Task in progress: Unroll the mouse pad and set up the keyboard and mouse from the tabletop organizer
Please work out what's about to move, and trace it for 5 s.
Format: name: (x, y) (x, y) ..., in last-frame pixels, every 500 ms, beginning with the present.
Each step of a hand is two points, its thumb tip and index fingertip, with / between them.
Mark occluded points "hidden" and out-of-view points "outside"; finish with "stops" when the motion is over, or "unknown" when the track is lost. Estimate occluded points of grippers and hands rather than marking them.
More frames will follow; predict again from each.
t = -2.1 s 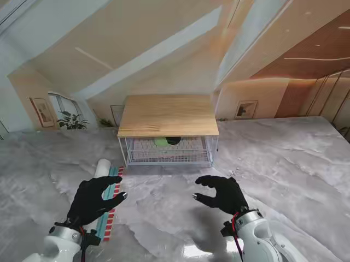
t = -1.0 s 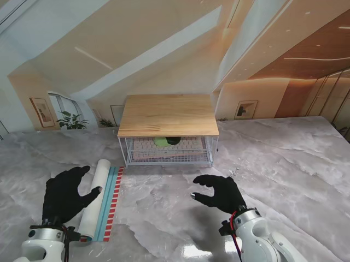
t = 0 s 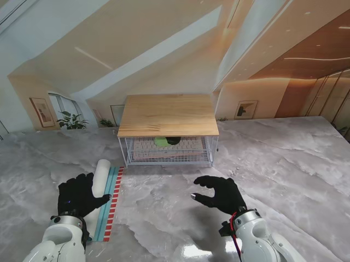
teal striped mouse pad: (101, 201) (101, 201) (101, 201) (101, 201) (101, 201) (101, 201) (100, 201) (99, 200) (97, 196) (96, 191) (103, 191)
left hand: (110, 196)/(92, 174) (108, 192)/(88, 171) (109, 191)/(90, 173) (109, 194)/(91, 175) (107, 196)/(90, 177) (105, 199)/(91, 180) (103, 200)/(92, 180) (101, 200)/(91, 178) (96, 197)/(88, 174) (91, 189)/(82, 168) (95, 190)/(85, 171)

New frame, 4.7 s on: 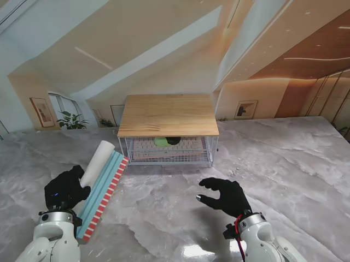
teal striped mouse pad: (96, 190) (106, 191) (116, 195) (124, 196) (139, 197) (148, 196) (156, 200) (163, 205) (169, 207) (161, 206) (159, 206)
left hand: (89, 188)/(80, 166) (98, 191)/(88, 173) (112, 196)/(102, 180) (124, 197)/(113, 180) (137, 198)/(126, 181) (147, 197)/(135, 181) (150, 200)/(139, 184) (151, 209)/(141, 193) (153, 212)/(149, 201) (154, 210)/(150, 204) (160, 207)/(158, 201)
right hand: (197, 197)/(199, 184) (189, 193)/(190, 182) (177, 193)/(177, 182) (167, 194)/(168, 184) (161, 192)/(162, 182) (158, 190)/(164, 178) (159, 191)/(170, 178) (167, 196)/(177, 181) (174, 195)/(183, 181) (173, 193)/(178, 178) (177, 193)/(182, 177)

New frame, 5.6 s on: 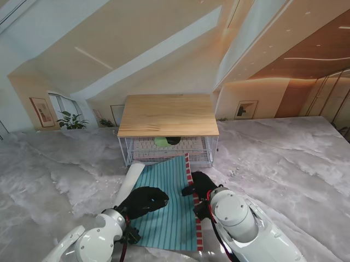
teal striped mouse pad: (159, 206) (159, 206) (160, 207) (163, 208) (181, 209) (197, 207) (205, 206) (209, 206) stops
left hand: (167, 202)/(168, 198) (152, 196)/(152, 191) (138, 191)/(137, 186) (127, 187)/(125, 182) (125, 185)/(122, 179) (125, 183)/(123, 178) stops
right hand: (182, 193)/(188, 177) (187, 194)/(192, 178) (192, 195)/(198, 179) (198, 197)/(204, 180) (217, 197)/(222, 181) (233, 192)/(235, 176) (241, 191)/(243, 175) (244, 189)/(247, 174) (245, 184)/(250, 169) (241, 178)/(246, 162) (224, 175)/(227, 156)

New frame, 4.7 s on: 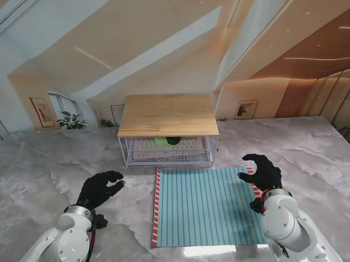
left hand: (124, 182)/(122, 176) (122, 181)/(121, 175) (119, 181)/(117, 173) (116, 181)/(115, 171) (116, 181)/(115, 171) (116, 181)/(115, 171) (116, 181)/(115, 171) (116, 180)/(114, 170) stops
right hand: (238, 175)/(243, 158) (215, 175)/(216, 154) (190, 173)/(187, 151) (173, 171)/(168, 148) (168, 166)/(163, 145) (168, 164)/(163, 144) (169, 161)/(164, 146) (170, 161)/(165, 149) (172, 160)/(166, 153) stops

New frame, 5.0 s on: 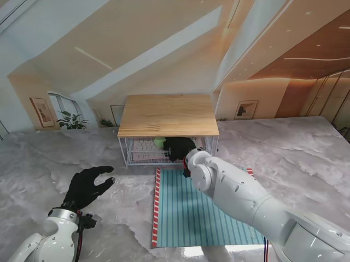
white wire drawer: (169, 144) (168, 145) (168, 146) (168, 147) (168, 149) (167, 152) (167, 155) (167, 159) (166, 161) (166, 163) (166, 165)
pink keyboard: (168, 148) (168, 149) (167, 150) (167, 151) (167, 153) (167, 156) (166, 159) (166, 164) (166, 166) (165, 168) (165, 171)
green and black mouse: (167, 141) (167, 142) (167, 143) (167, 145) (166, 146) (166, 150) (166, 153) (165, 158) (165, 161) (165, 163) (165, 165)
right hand: (171, 160)/(166, 154) (170, 161)/(165, 156) (170, 163)/(164, 157) (170, 165)/(164, 159) (170, 168)/(164, 162) (170, 172)/(163, 165) (169, 177)/(162, 170) (169, 183)/(162, 175) (169, 186)/(161, 178) (168, 189)/(161, 181) (168, 192)/(160, 183)

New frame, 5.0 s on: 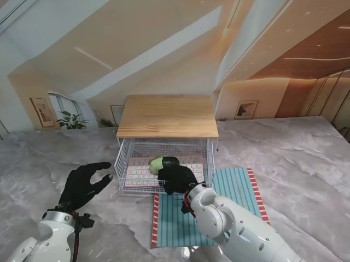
left hand: (112, 176)/(111, 164) (112, 175)/(111, 164) (112, 176)/(111, 165) (111, 176)/(110, 165) (110, 177)/(109, 166) (109, 177)/(108, 166) (108, 178)/(106, 167) (107, 178)/(105, 167) stops
right hand: (168, 192)/(160, 183) (162, 191)/(160, 182) (161, 184)/(156, 174) (160, 174)/(152, 163) (160, 168)/(148, 156) (163, 174)/(149, 162) (165, 172)/(151, 160) stops

